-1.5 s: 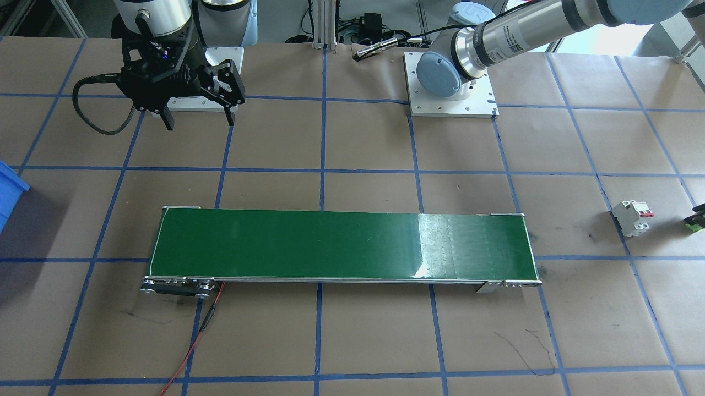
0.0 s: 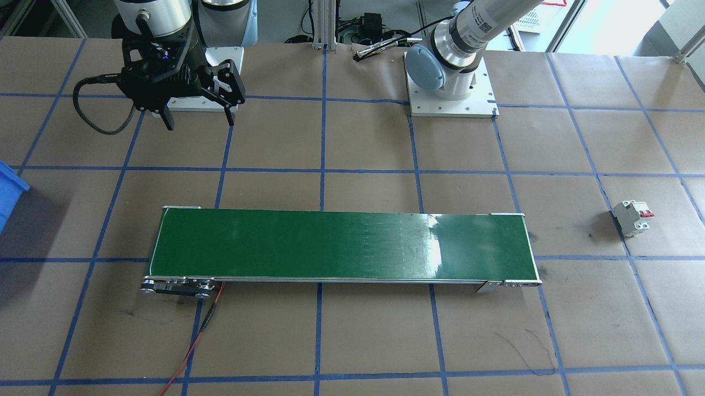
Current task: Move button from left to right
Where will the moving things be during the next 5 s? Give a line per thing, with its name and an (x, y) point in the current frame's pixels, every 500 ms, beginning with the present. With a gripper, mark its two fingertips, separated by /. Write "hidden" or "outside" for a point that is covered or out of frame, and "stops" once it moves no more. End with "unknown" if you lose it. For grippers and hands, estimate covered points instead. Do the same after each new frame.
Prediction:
green push button: hidden hidden hidden (573, 209) (553, 213) (533, 217) (519, 223) (513, 232) (507, 233) (501, 235) (475, 234)
right gripper: outside outside outside (563, 205)/(583, 218) (544, 208)/(562, 220) (525, 211)/(542, 223) (511, 216)/(528, 227) (504, 227)/(525, 235) (497, 230)/(519, 238) (490, 232)/(514, 240) (487, 220)/(519, 229)

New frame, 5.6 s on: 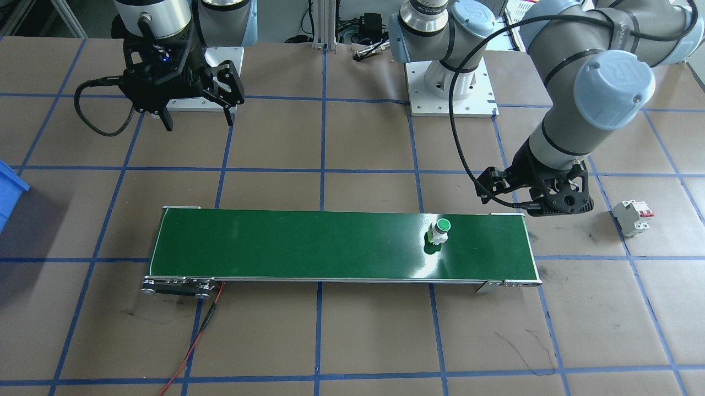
green push button: (437, 232) (405, 232) (373, 231) (338, 230) (304, 229) (270, 229) (232, 231) (210, 232) hidden hidden hidden
left gripper: (171, 130)/(231, 124) (182, 154)/(235, 149) (192, 177)/(240, 172) (205, 193)/(251, 189) (218, 210)/(263, 205) (227, 225)/(269, 220) (212, 233)/(237, 226) (203, 238)/(219, 230) outside outside outside
right gripper: (485, 201)/(531, 210) (486, 173)/(537, 176) (487, 145)/(543, 143) (483, 142)/(541, 140) (480, 138)/(538, 138) stops

